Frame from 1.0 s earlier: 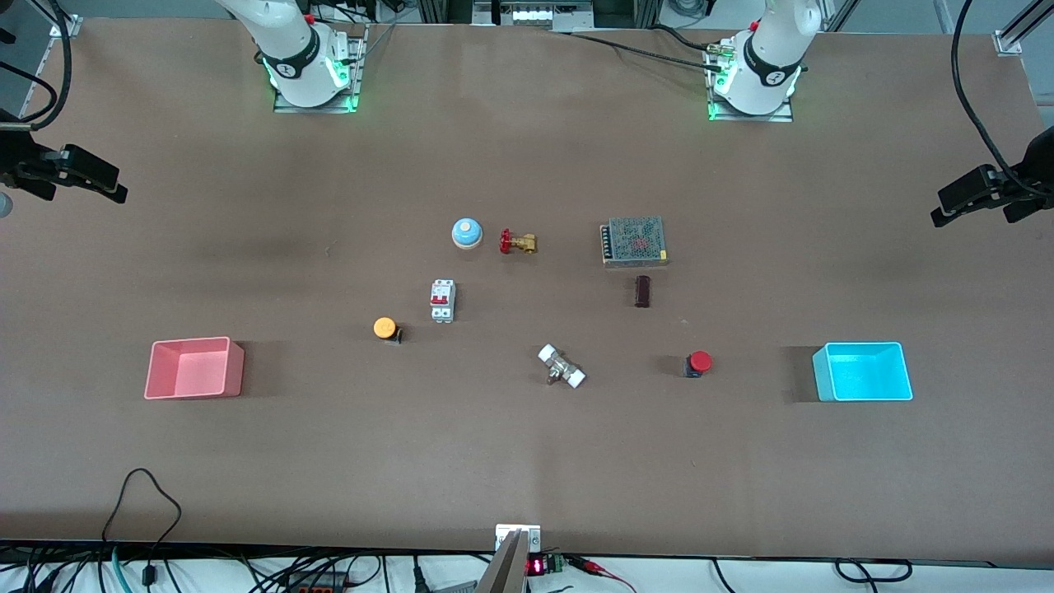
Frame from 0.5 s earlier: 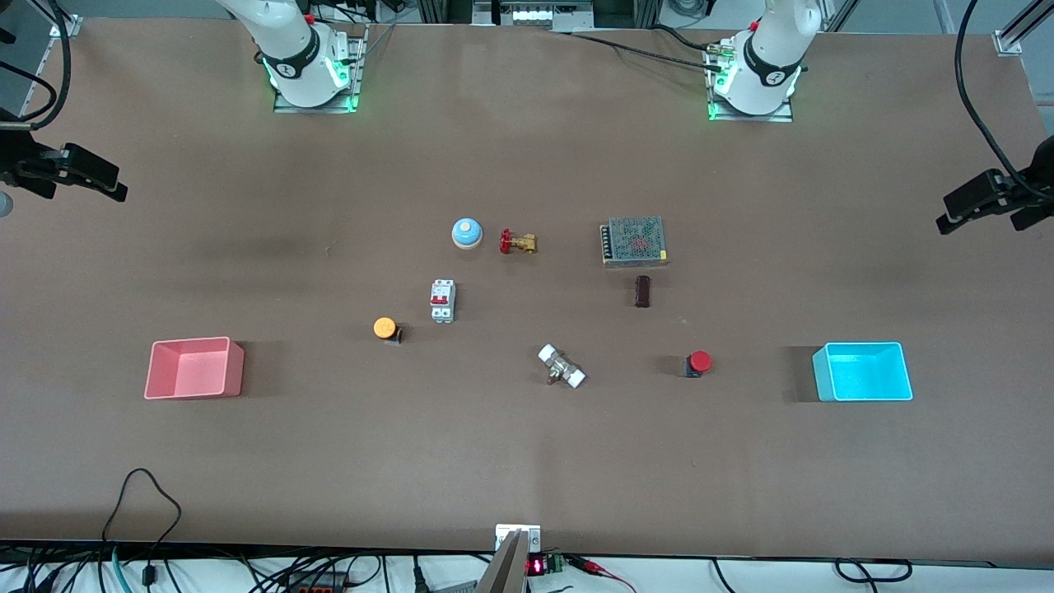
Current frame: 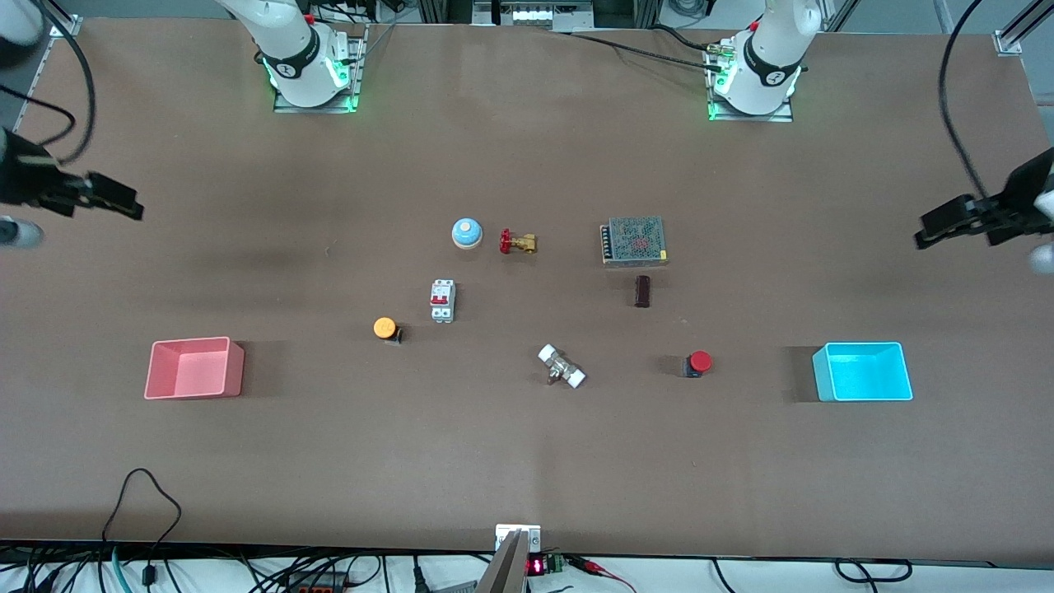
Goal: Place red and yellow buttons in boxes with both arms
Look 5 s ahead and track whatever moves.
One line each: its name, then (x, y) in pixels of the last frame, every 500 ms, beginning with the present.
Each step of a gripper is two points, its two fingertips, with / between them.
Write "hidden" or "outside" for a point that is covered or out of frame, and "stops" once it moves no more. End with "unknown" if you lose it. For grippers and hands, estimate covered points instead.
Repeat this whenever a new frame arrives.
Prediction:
red push button: (697, 364) (697, 364) (697, 364) (697, 364) (697, 364) (697, 364) (697, 364) (711, 364) (744, 365) (804, 369) (850, 371)
robot's left gripper: (920, 242)/(986, 239) (822, 304)/(879, 297) (717, 356)/(764, 342) (689, 366)/(733, 352) (681, 367)/(724, 353) (681, 365)/(723, 351) (678, 367)/(719, 353) (686, 365)/(707, 358) (709, 366)/(727, 359) (797, 368)/(817, 362) (851, 370)/(872, 365)
robot's right gripper: (75, 211)/(138, 215) (169, 284)/(225, 282) (284, 311)/(333, 304) (349, 325)/(394, 317) (358, 330)/(402, 324) (350, 331)/(395, 326) (355, 336)/(400, 332) (359, 336)/(404, 333) (362, 335)/(406, 332) (374, 334)/(396, 332) (368, 344)/(388, 343)

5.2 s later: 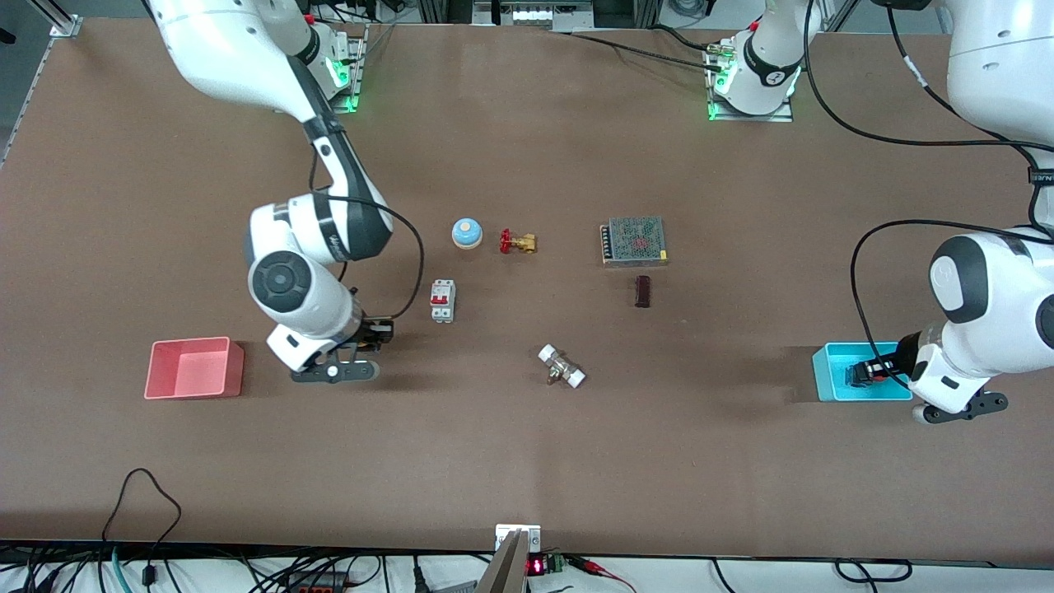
yellow push button: (372, 334) (299, 346) (226, 357) (183, 365) (193, 367) stops
robot's left gripper: (860, 373)/(880, 369) (851, 373)/(871, 369) (850, 385)/(890, 378) (844, 379)/(895, 372) (880, 319)/(939, 312) (921, 260)/(988, 255) (940, 223)/(1012, 220) (917, 248)/(984, 244) stops
robot's right gripper: (354, 344)/(375, 343) (235, 356)/(258, 357) (168, 361)/(191, 362) (167, 369)/(189, 370) (181, 368)/(202, 369) (191, 367)/(211, 369) (170, 372)/(215, 376) (119, 347)/(171, 351) (73, 265)/(135, 264) (43, 238)/(109, 238) (53, 221)/(119, 221)

